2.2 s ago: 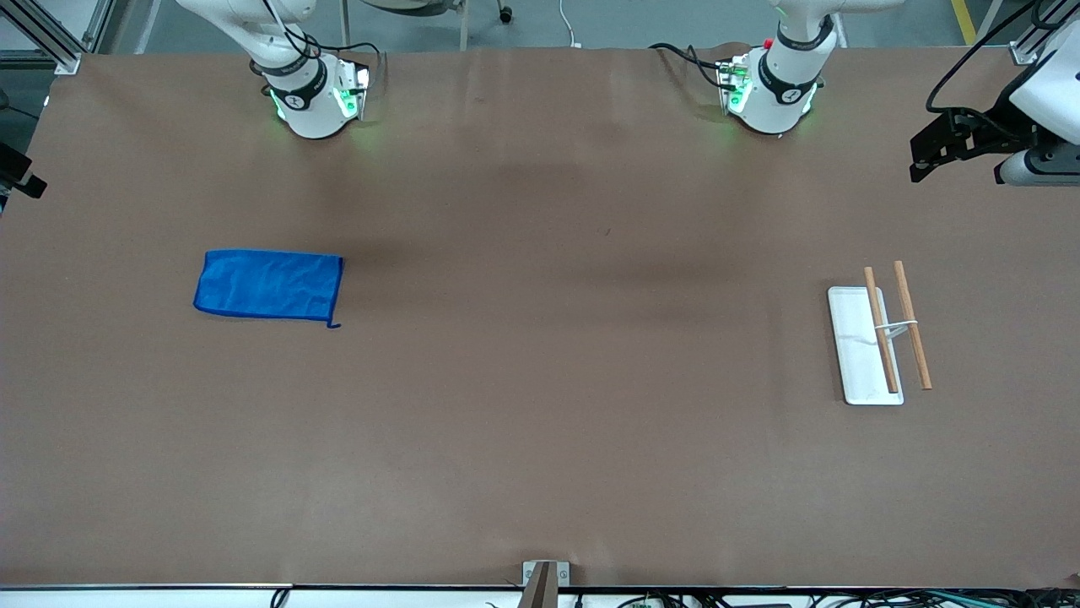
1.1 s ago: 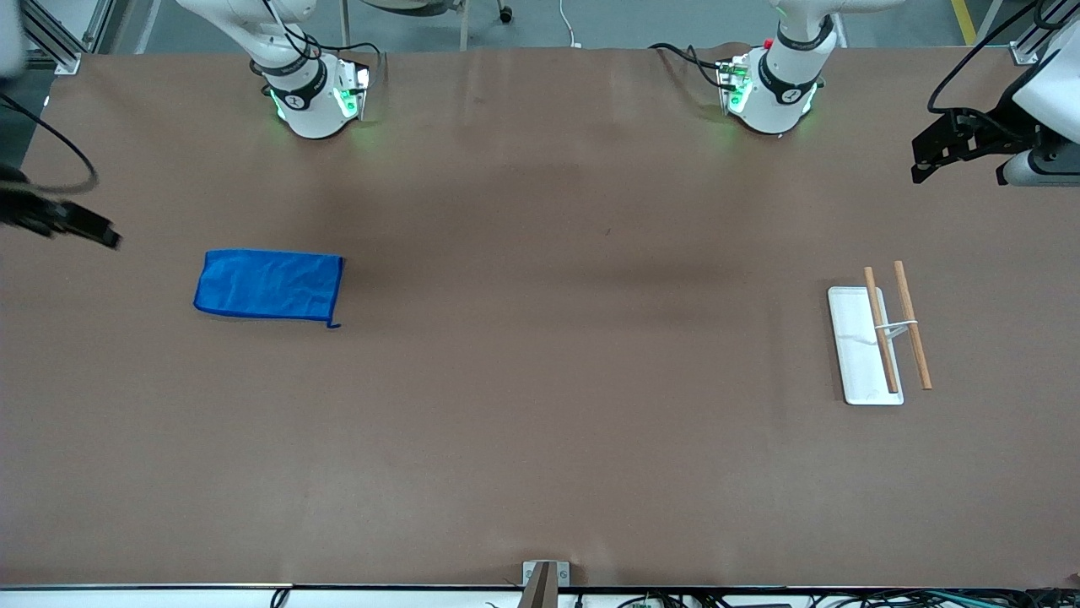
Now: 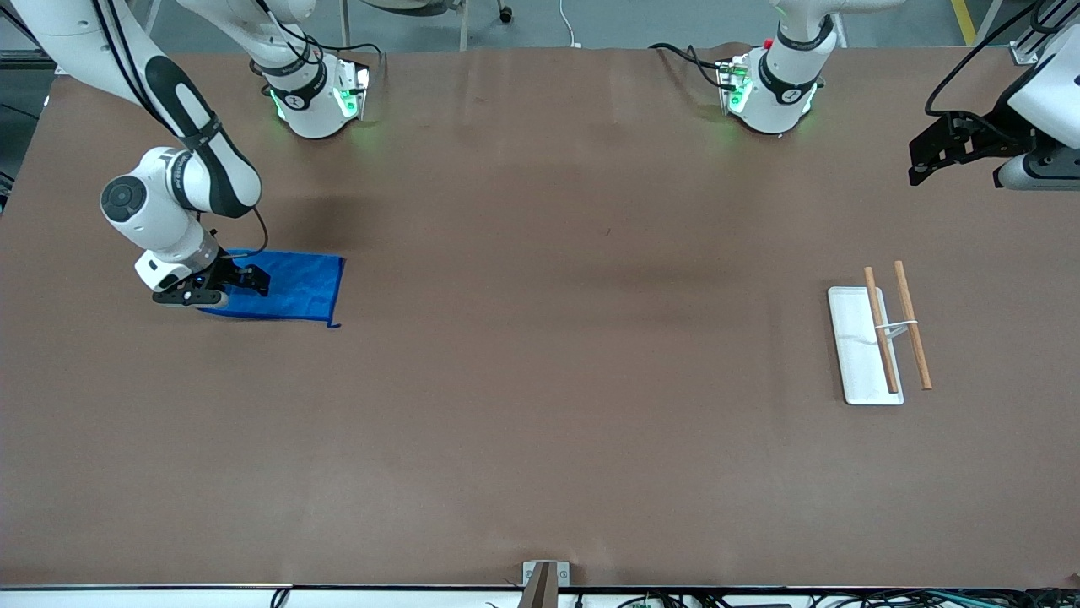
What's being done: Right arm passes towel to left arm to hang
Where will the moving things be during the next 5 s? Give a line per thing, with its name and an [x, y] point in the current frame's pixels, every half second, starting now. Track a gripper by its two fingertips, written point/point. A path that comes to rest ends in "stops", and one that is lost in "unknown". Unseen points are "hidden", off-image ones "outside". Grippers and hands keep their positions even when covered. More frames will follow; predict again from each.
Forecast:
blue towel: [270, 285] [271, 287] [273, 289] [252, 287] [247, 286] [343, 286] [469, 280] [552, 255] [595, 225] [610, 209] [611, 208]
robot's left gripper: [914, 179]/[992, 181] [914, 179]/[992, 181] [914, 179]/[992, 181] [913, 179]/[990, 181] [886, 178]/[957, 185] [794, 201]/[842, 218] [755, 214]/[771, 227] [709, 234]/[707, 245] [666, 254]/[651, 266] [643, 236]/[614, 245] [642, 216]/[613, 225]
robot's right gripper: [222, 291]/[262, 291] [227, 289]/[260, 289] [242, 290]/[248, 290] [223, 289]/[230, 289] [200, 287]/[208, 287] [336, 281]/[344, 280] [464, 280]/[470, 279] [556, 257]/[561, 256] [596, 218]/[600, 217] [605, 210]/[608, 208] [604, 210]/[607, 208]

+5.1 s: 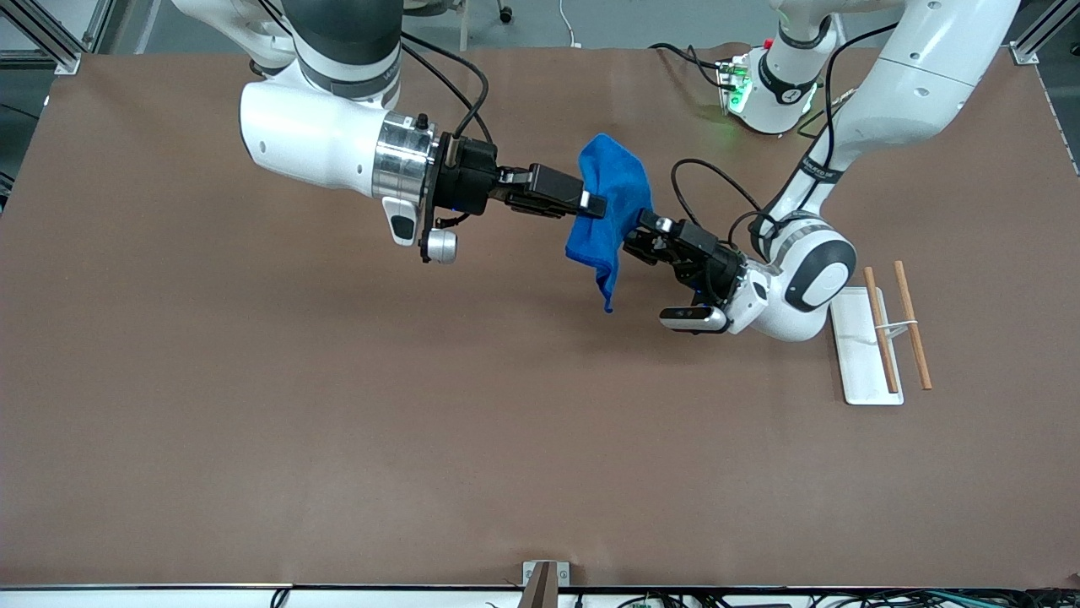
blue towel: [611, 208] [609, 209] [644, 222] [762, 274] [804, 293] [847, 306] [891, 317] [913, 322] stops
robot's left gripper: [639, 214]/[611, 222] [625, 213]/[615, 216] [676, 223]/[675, 223] [783, 241]/[782, 241] [856, 267]/[856, 266] [893, 281]/[893, 280] [936, 308]/[936, 308] [992, 311]/[992, 311] [996, 315]/[996, 315] [977, 315]/[978, 314] [980, 309]/[981, 308]
robot's right gripper: [604, 210]/[607, 209] [604, 210]/[607, 209] [602, 213]/[607, 212] [484, 267]/[511, 260] [258, 307]/[308, 310] [72, 287]/[126, 304] [2, 190]/[63, 207] outside/[51, 200] outside/[40, 220] outside/[45, 212] outside/[46, 211]

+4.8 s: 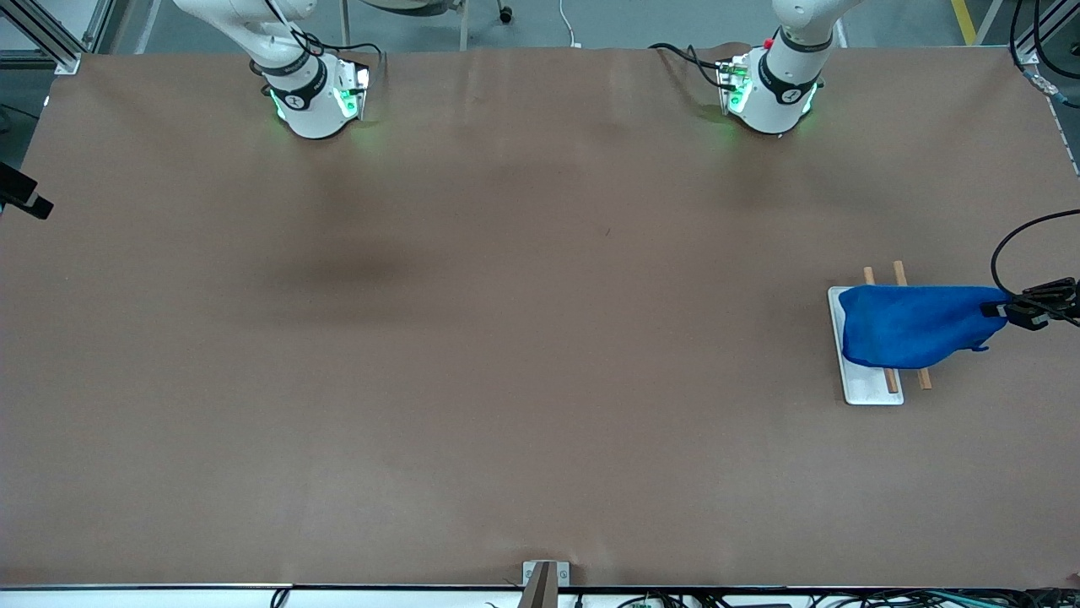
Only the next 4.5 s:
blue towel: [915, 324] [906, 321] [890, 320] stops
robot's left gripper: [983, 310]/[984, 310] [981, 305]/[982, 304] [990, 304]/[1005, 293] [1016, 319]/[1055, 304] [998, 325]/[1053, 313] [1003, 277]/[1075, 276] [942, 204]/[1020, 205] [912, 182]/[986, 182] [903, 170]/[977, 170] [899, 168]/[973, 169]

